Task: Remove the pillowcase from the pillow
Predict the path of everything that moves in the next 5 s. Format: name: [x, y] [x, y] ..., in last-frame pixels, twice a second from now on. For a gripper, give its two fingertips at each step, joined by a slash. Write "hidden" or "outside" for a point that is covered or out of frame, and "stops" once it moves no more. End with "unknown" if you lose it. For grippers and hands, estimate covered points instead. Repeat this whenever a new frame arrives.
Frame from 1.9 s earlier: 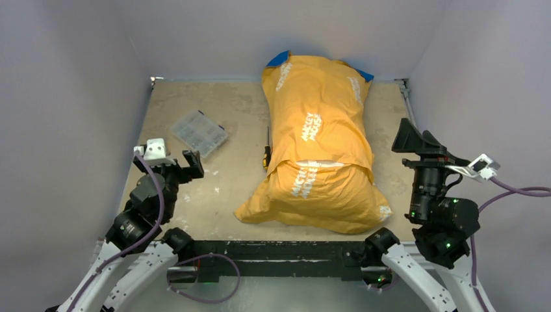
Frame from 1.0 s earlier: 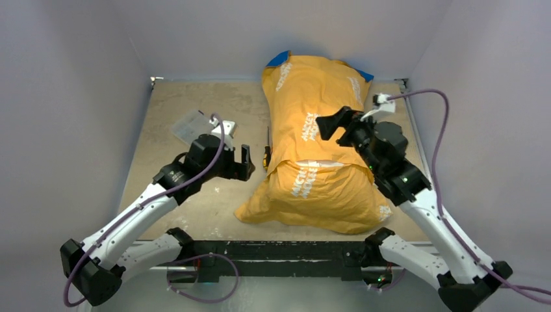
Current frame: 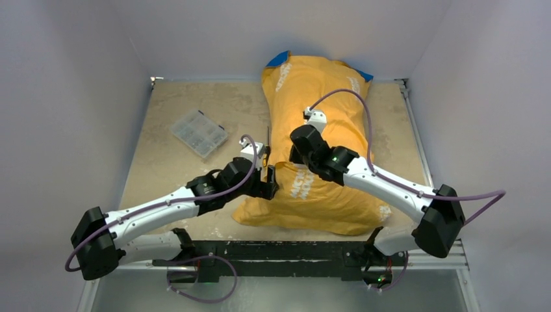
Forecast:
robot's left gripper: [256, 180]/[278, 187] [253, 170]/[277, 177] [271, 152]/[280, 155] [280, 134]/[280, 134] [275, 131]/[276, 131] [271, 143]/[272, 143] [247, 161]/[257, 159] [258, 188]/[267, 186] [262, 183]/[270, 180] [265, 193]/[266, 192] [264, 196]/[264, 196]
robot's right gripper: [293, 149]/[293, 149] [291, 139]/[295, 140] [292, 140]/[305, 143] [287, 151]/[303, 152] [282, 173]/[282, 173] [273, 205]/[273, 205] [263, 202]/[264, 202] [264, 200]/[264, 200] [265, 199]/[265, 199] [267, 195]/[268, 194] [257, 181]/[267, 179]

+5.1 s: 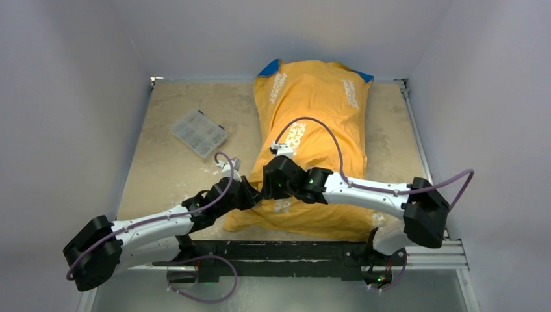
orange pillowcase: [310, 151] [308, 152] [309, 152] [309, 153] [309, 153] [308, 153] [309, 151] [313, 146] [316, 142] stops
white pillow: [312, 149] hidden hidden hidden hidden hidden hidden [314, 144] [314, 140] stops
robot's left gripper: [263, 196]/[264, 196] [265, 200]/[266, 200] [261, 193]/[262, 193] [256, 177]/[256, 177] [258, 178]/[259, 178] [258, 178]/[259, 178] [263, 187]/[263, 187] [274, 190]/[275, 190] [272, 185]/[273, 184] [274, 187]/[275, 187] [261, 176]/[273, 176]
robot's right gripper: [262, 191]/[272, 190] [256, 194]/[277, 193] [261, 188]/[281, 190] [261, 173]/[283, 174] [265, 175]/[287, 175] [269, 178]/[287, 178] [278, 174]/[278, 174] [287, 147]/[288, 147] [286, 135]/[286, 135] [289, 133]/[290, 133] [288, 125]/[288, 125]

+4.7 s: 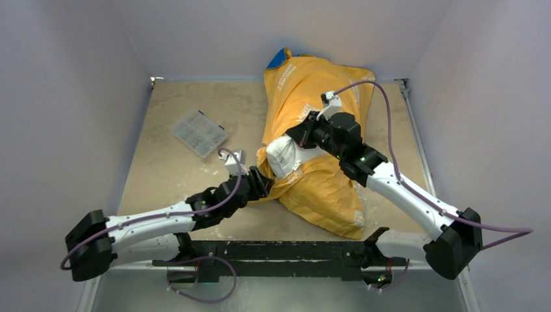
orange pillowcase: [315, 139] [315, 139] [315, 139] [314, 137] [309, 135] [307, 132] [310, 130] [313, 129] [312, 127] [311, 126] [302, 133]
white pillow: [314, 138] [314, 138] [313, 138] [311, 135] [308, 131] [306, 129] [308, 127] [310, 126] [308, 124] [302, 122] [295, 130]
robot's left gripper: [262, 182]/[273, 181] [263, 174]/[275, 175] [274, 165]/[282, 165] [269, 155]/[270, 155] [258, 148]/[259, 148] [256, 142]/[257, 142] [256, 140]/[257, 141] [264, 133]/[265, 133] [264, 115]/[265, 115] [238, 102]/[239, 102] [212, 125]/[230, 118]
robot's right gripper: [288, 129]/[289, 129] [286, 130]/[286, 130] [282, 136]/[282, 136] [287, 133]/[297, 128] [280, 142]/[295, 136] [268, 156]/[281, 146] [253, 176]/[255, 175] [257, 186]/[258, 186] [254, 192]/[254, 192] [252, 191]/[253, 191] [250, 200]/[250, 200]

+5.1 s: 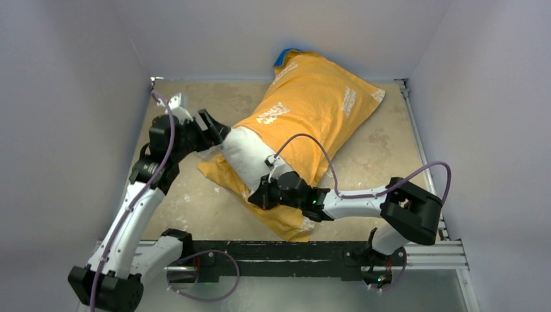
orange pillowcase: [300, 134] [301, 134] [301, 134] [302, 130] [297, 118] [298, 118] [300, 124] [300, 127] [303, 127] [305, 130] [309, 126]
white pillow: [294, 132] [294, 132] [294, 132] [293, 126] [287, 118] [285, 121] [288, 130] [289, 133] [284, 136] [280, 140] [286, 128]
robot's left gripper: [212, 134]/[229, 128] [230, 176]/[244, 168] [256, 179]/[256, 179] [254, 154]/[255, 154] [240, 133]/[241, 133] [241, 138]/[242, 137] [252, 170]/[253, 170] [251, 173]/[251, 173] [242, 171]/[243, 171] [229, 171]/[230, 171] [245, 145]/[246, 145]
robot's right gripper: [248, 199]/[248, 199] [246, 199]/[246, 199] [246, 199]/[246, 199] [252, 197]/[252, 196] [260, 192]/[261, 192] [272, 187]/[273, 188] [266, 170]/[278, 170] [278, 150]/[296, 152] [304, 141]/[306, 142] [315, 134]/[317, 135] [302, 148]/[317, 143]

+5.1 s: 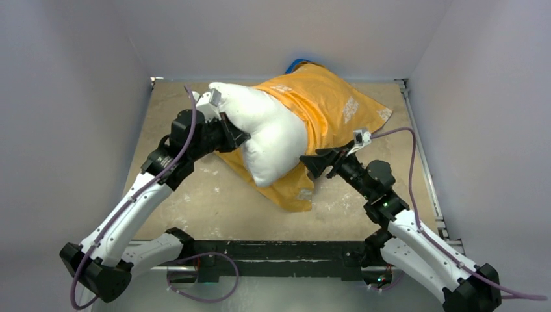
orange pillowcase: [310, 125] [307, 120] [294, 118] [291, 123] [295, 123] stops
white pillow: [288, 123] [284, 119] [265, 139] [278, 145] [294, 147] [300, 150] stops
robot's left gripper: [248, 135]/[249, 135] [254, 128]/[255, 128] [221, 166]/[222, 166] [243, 188]/[244, 188] [294, 211]/[295, 212] [310, 192]/[327, 208] [250, 152]/[272, 156] [252, 161]/[267, 159] [262, 167]/[271, 165] [267, 169]/[267, 169] [267, 163]/[268, 163]
robot's right gripper: [301, 155]/[316, 149] [299, 162]/[305, 162] [314, 150]/[314, 150] [321, 125]/[335, 128] [310, 128]/[328, 125] [308, 133]/[326, 129] [286, 149]/[305, 143] [256, 177]/[277, 171] [257, 185]/[282, 187] [261, 185]/[282, 188] [275, 185]/[275, 185]

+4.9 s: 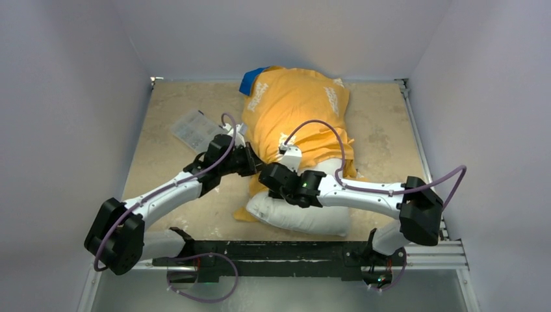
orange pillowcase: [295, 126] [300, 124] [297, 129] [298, 129] [298, 129] [299, 129] [300, 126] [290, 122] [281, 122] [283, 123] [285, 126]
white pillow: [299, 152] [305, 148] [306, 151] [306, 152] [306, 152] [307, 152] [309, 152] [308, 154] [301, 157] [293, 165] [291, 165]
robot's left gripper: [267, 166]/[267, 166] [273, 143]/[273, 143] [258, 106]/[260, 106] [260, 153]/[270, 151] [276, 166]/[283, 166] [277, 167]/[278, 167] [271, 150]/[272, 150] [261, 107]/[262, 106] [246, 105]/[247, 104] [249, 122]/[250, 122] [248, 124]/[249, 124]
robot's right gripper: [274, 186]/[274, 186] [282, 173]/[282, 173] [282, 186]/[288, 186] [270, 186]/[294, 183] [272, 194]/[296, 189] [279, 198]/[288, 196] [286, 192]/[286, 192] [306, 181]/[307, 181] [313, 180]/[321, 177] [254, 162]/[279, 156] [259, 170]/[277, 169]

